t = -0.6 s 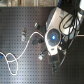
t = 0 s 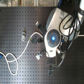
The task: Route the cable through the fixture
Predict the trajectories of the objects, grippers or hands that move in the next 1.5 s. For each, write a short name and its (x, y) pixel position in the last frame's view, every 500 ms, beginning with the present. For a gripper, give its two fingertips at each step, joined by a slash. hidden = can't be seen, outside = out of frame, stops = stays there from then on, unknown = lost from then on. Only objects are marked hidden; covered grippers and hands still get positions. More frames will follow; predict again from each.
robot's right gripper: (49, 41)/(49, 40) (49, 42)/(49, 41) (48, 39)/(48, 39) (48, 38)/(48, 37)

